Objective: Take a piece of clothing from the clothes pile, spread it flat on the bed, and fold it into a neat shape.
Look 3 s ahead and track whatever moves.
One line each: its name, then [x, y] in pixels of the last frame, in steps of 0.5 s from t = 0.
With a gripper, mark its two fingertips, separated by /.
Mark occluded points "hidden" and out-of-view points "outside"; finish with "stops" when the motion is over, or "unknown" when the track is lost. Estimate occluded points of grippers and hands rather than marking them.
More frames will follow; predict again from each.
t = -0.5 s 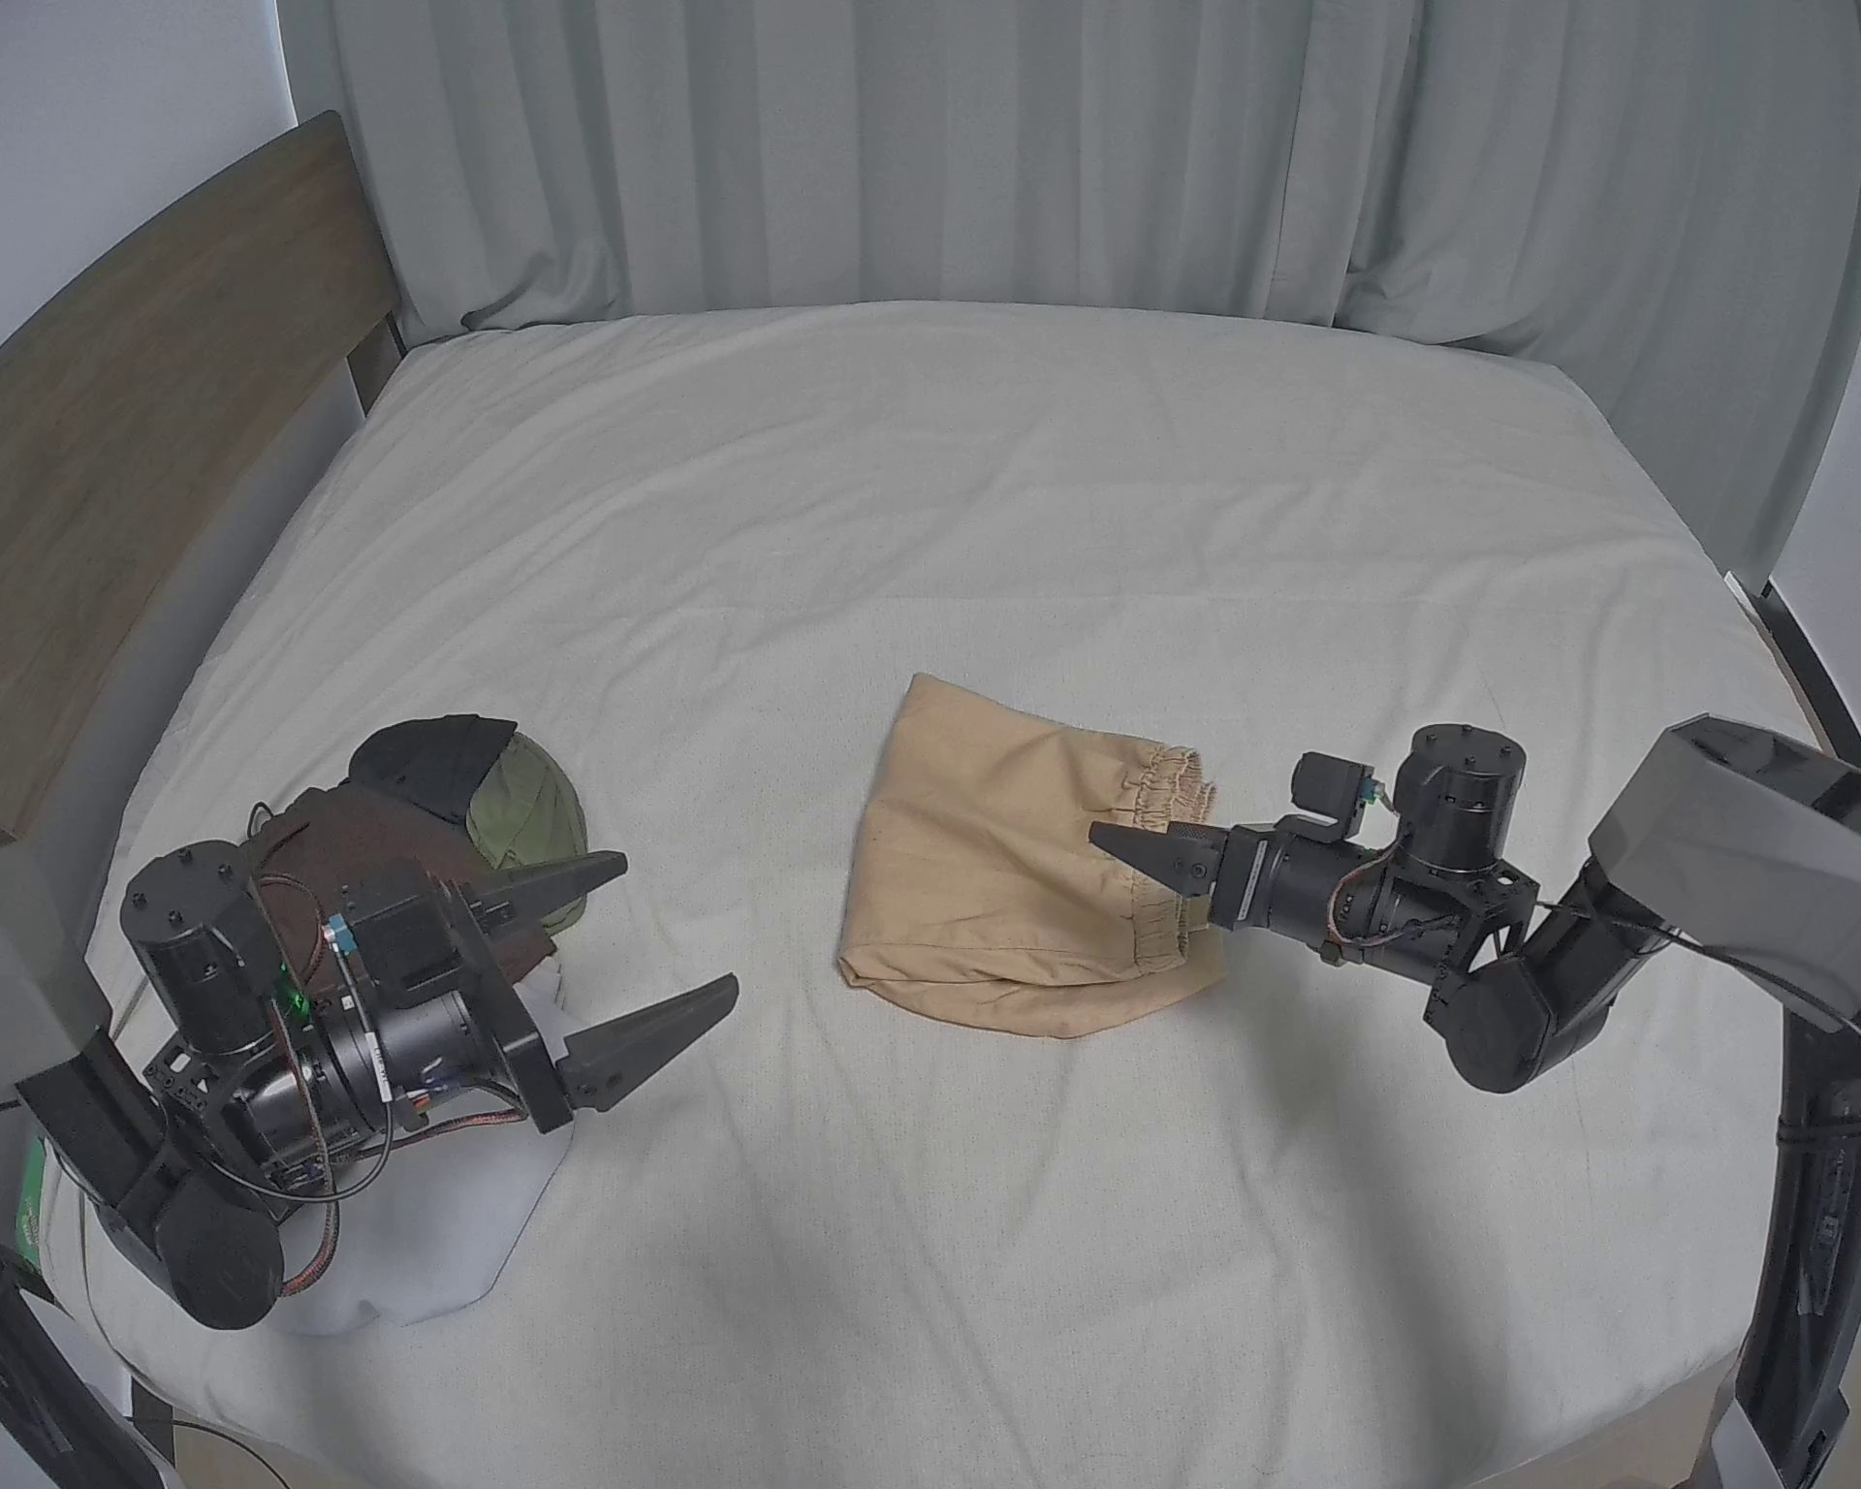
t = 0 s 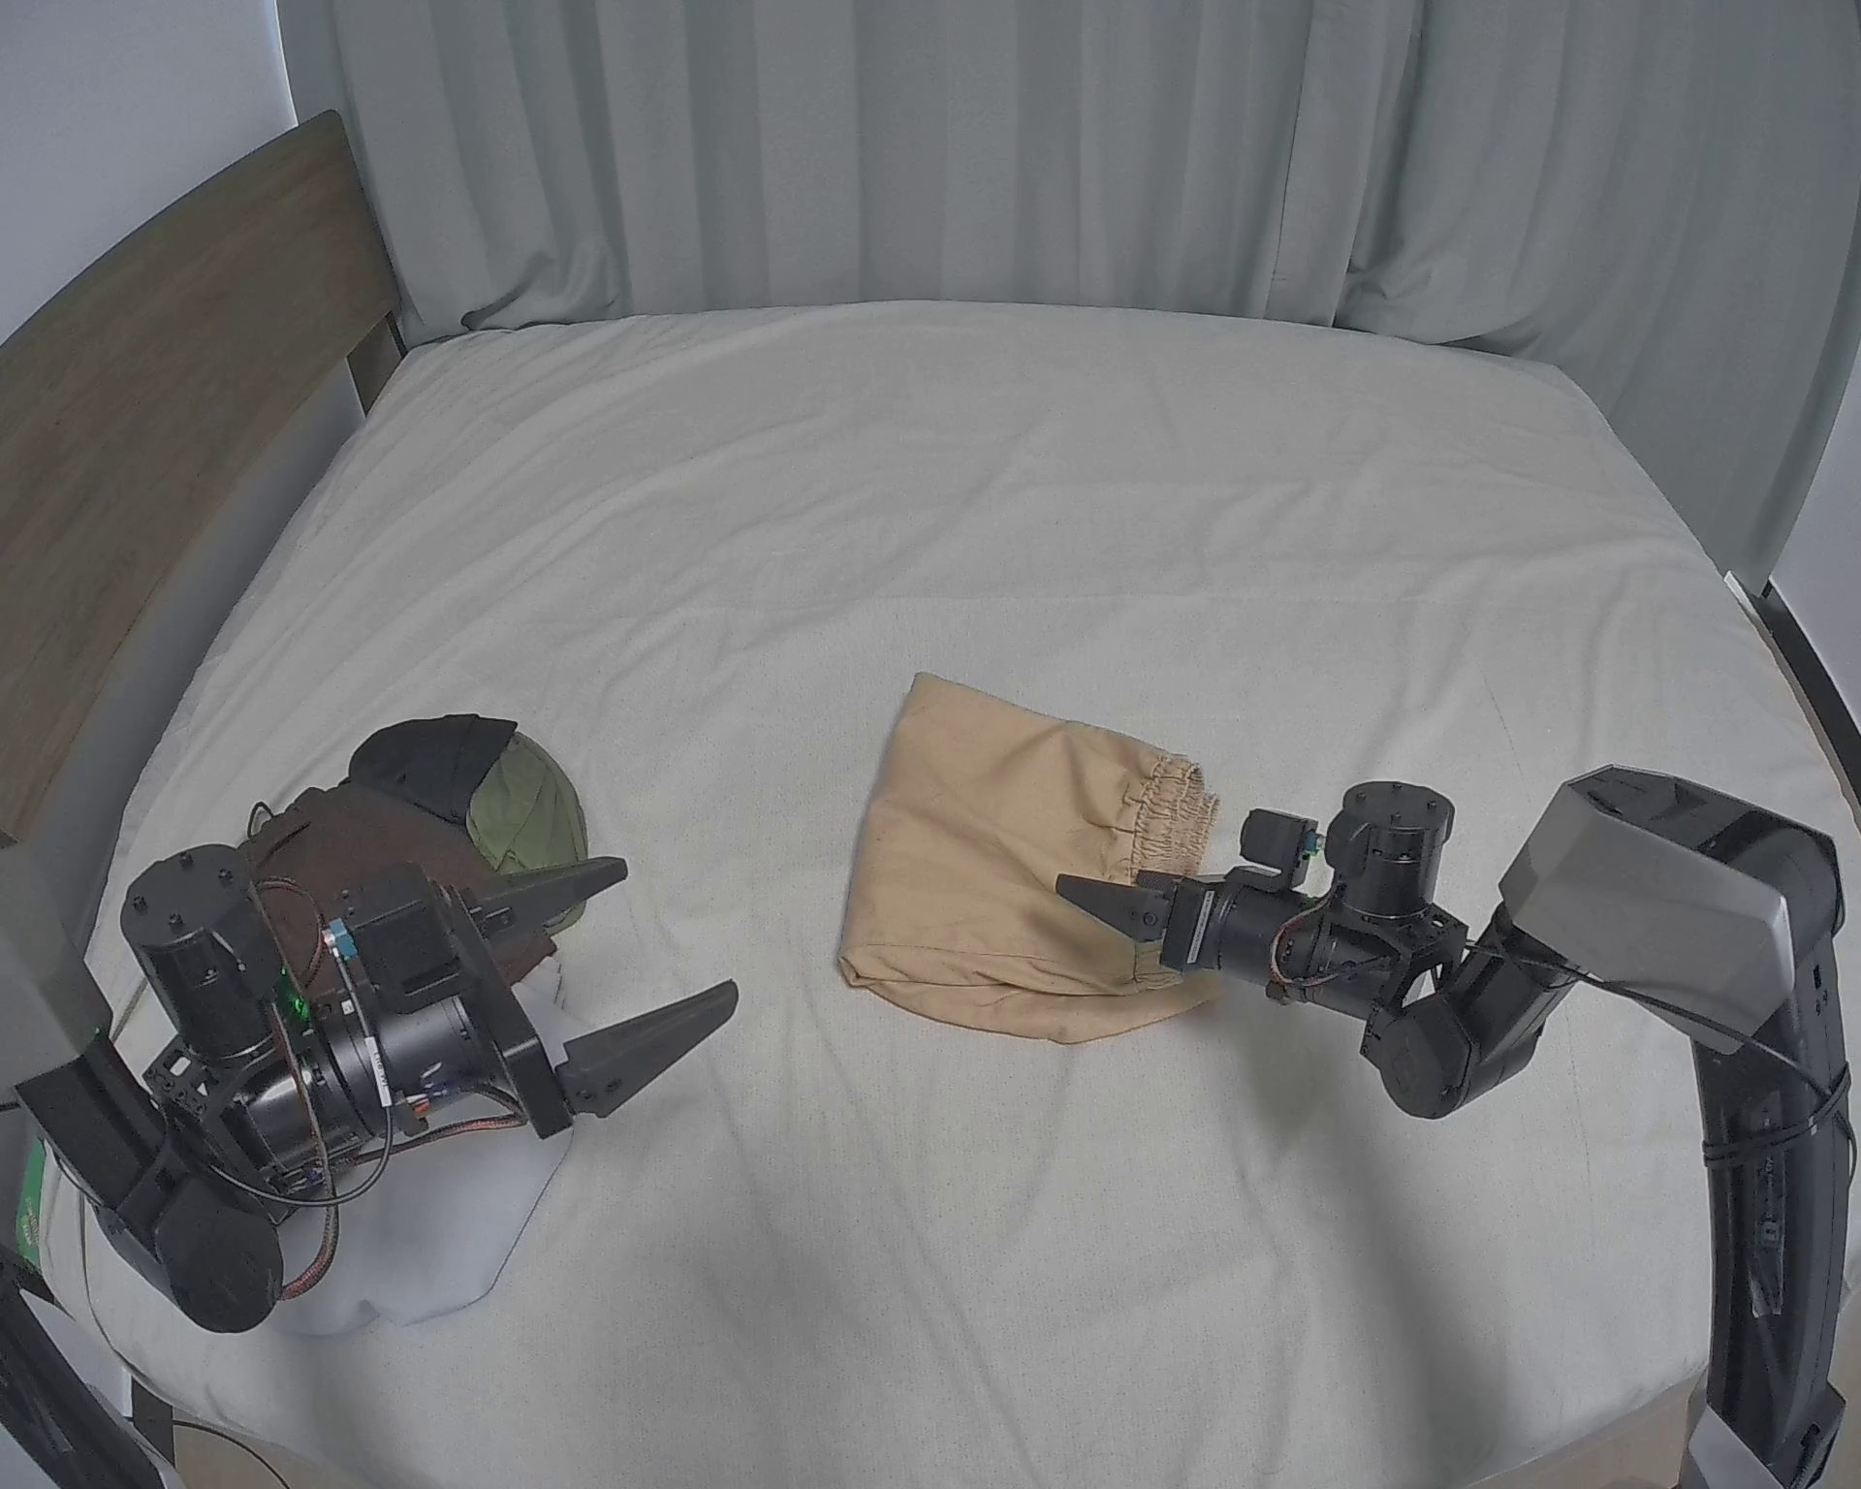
robot's left gripper: [623, 874]/[728, 995] [630, 882]/[733, 1005] [646, 882]/[750, 1013] [770, 909]/[887, 1156] [451, 929]/[570, 1172] [189, 1020]/[308, 1200] [162, 1243]/[300, 1372]
robot's right gripper: [1063, 877]/[1141, 873] [1061, 889]/[1139, 886] [1065, 852]/[1143, 853] [1229, 650]/[1319, 625] [1672, 748]/[1729, 653] [1859, 1107]/outside [1744, 1245]/[1842, 1174]

